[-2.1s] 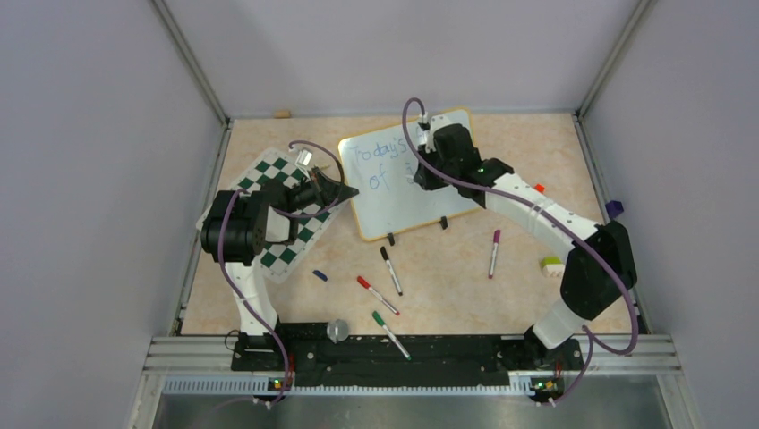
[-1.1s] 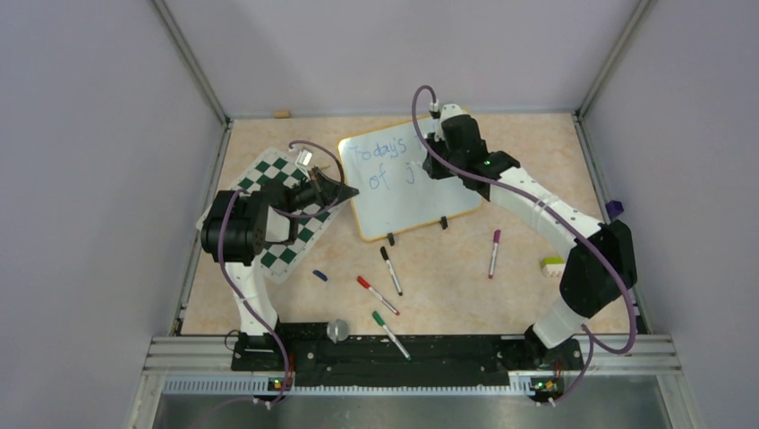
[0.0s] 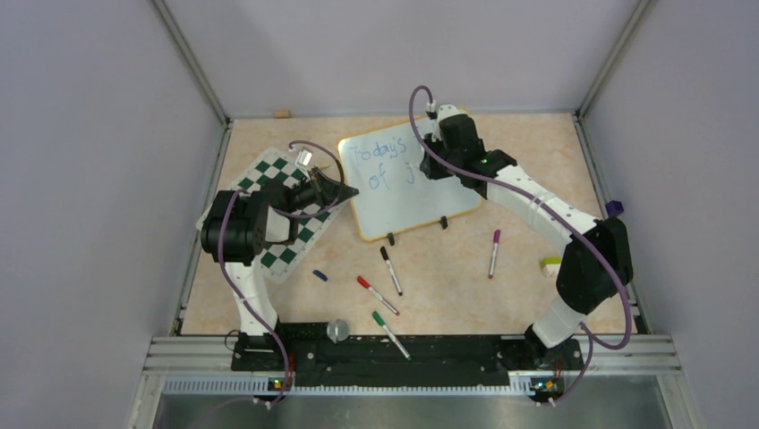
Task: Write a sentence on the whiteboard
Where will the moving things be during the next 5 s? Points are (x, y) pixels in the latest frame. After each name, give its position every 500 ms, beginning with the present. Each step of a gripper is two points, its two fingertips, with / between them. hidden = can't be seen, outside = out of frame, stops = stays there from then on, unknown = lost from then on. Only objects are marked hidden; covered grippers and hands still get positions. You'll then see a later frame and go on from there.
blue marker with white barrel: (428, 164) (430, 169) (434, 168) (432, 166) (429, 165) (427, 163) (426, 162) (448, 149) (446, 157) stops
robot's right gripper: (424, 167)/(425, 166) (426, 172)/(428, 172) (431, 170)/(433, 170) (430, 168)/(432, 168) (430, 168)/(431, 167) (427, 164)/(429, 164) (423, 162)/(424, 161) (438, 150)/(440, 149) (440, 158)/(442, 158) stops

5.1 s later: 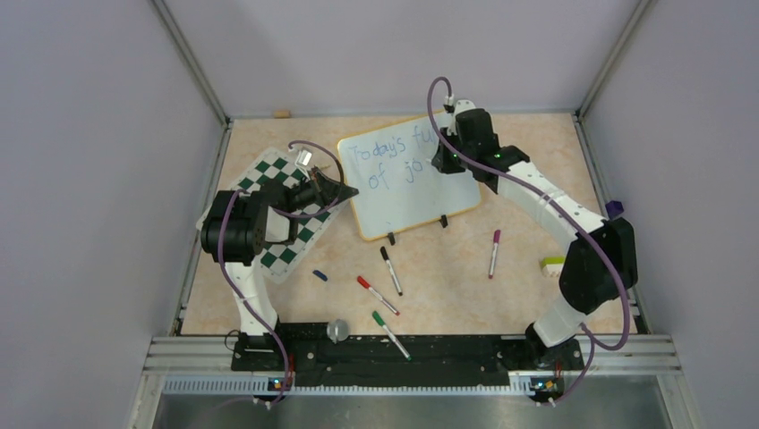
robot's right gripper: (435, 161)/(437, 161) (434, 162)/(436, 162) (435, 163)/(436, 163) (437, 167)/(439, 166) (439, 163)/(441, 163) (439, 159)/(440, 159) (439, 161)/(441, 161) (442, 173)/(444, 173) (439, 176)/(441, 176) (437, 171)/(439, 171) (451, 163)/(453, 163)

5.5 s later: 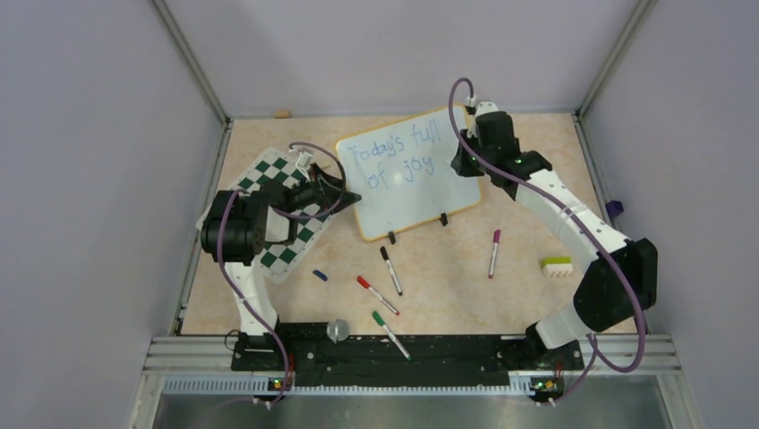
blue marker with white barrel: (460, 165) (468, 167) (472, 164) (472, 165) (471, 169) (470, 173) (468, 177) (465, 181) (464, 184) (450, 186) (408, 193)
blue marker cap: (320, 275) (320, 275) (320, 275) (320, 275) (320, 275) (320, 275) (320, 275) (320, 275) (322, 274) (327, 258) (332, 223)
robot's left gripper: (354, 185)/(360, 195) (348, 191)/(358, 201) (313, 182)/(333, 189) (293, 212)/(316, 199) (279, 244)/(302, 225) (285, 248)/(298, 223) (306, 260)/(318, 239) (310, 272)/(318, 259) (312, 276)/(317, 270) (320, 264)/(320, 264) (332, 221)/(332, 221)
robot's right gripper: (455, 163)/(457, 163) (464, 164)/(465, 164) (467, 161)/(469, 161) (466, 163)/(468, 163) (466, 166)/(468, 166) (465, 171)/(467, 170) (450, 176)/(452, 176) (456, 182)/(458, 181) (456, 183)/(458, 183) (454, 184)/(456, 183) (397, 191)/(399, 190)

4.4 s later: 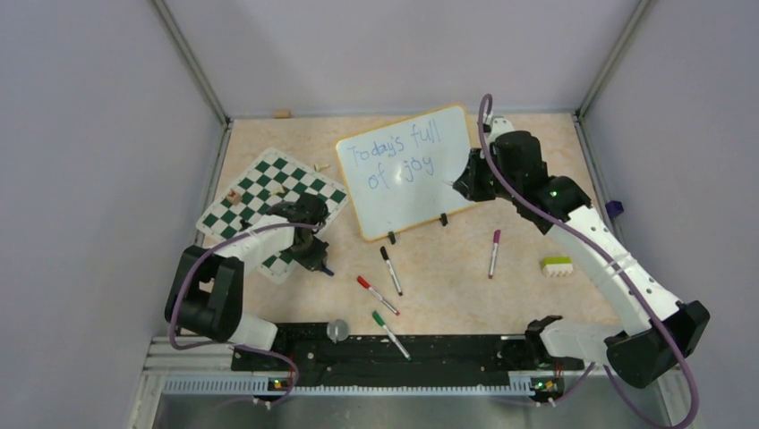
blue marker with white barrel: (464, 185) (414, 191) (391, 201) (375, 209) (373, 210) (372, 210) (372, 210) (372, 211) (372, 211) (382, 217) (402, 228)
blue marker cap: (326, 270) (330, 227) (337, 214) (342, 206) (342, 207) (342, 208) (342, 209) (342, 209) (346, 209) (360, 215) (382, 228)
robot's left gripper: (322, 267)/(322, 267) (325, 226)/(325, 226) (337, 211)/(337, 211) (336, 206)/(336, 206) (337, 207)/(337, 207) (337, 207)/(337, 207) (337, 209)/(337, 209) (338, 210)/(338, 210) (341, 210)/(341, 210) (353, 204)/(353, 204) (361, 205)/(361, 205)
robot's right gripper: (456, 184)/(458, 184) (409, 190)/(411, 189) (378, 199)/(379, 198) (370, 208)/(372, 207) (369, 209)/(371, 208) (368, 209)/(370, 208) (368, 209)/(369, 208) (368, 209)/(369, 208) (367, 210)/(369, 208) (368, 205)/(370, 204) (373, 206)/(375, 205)

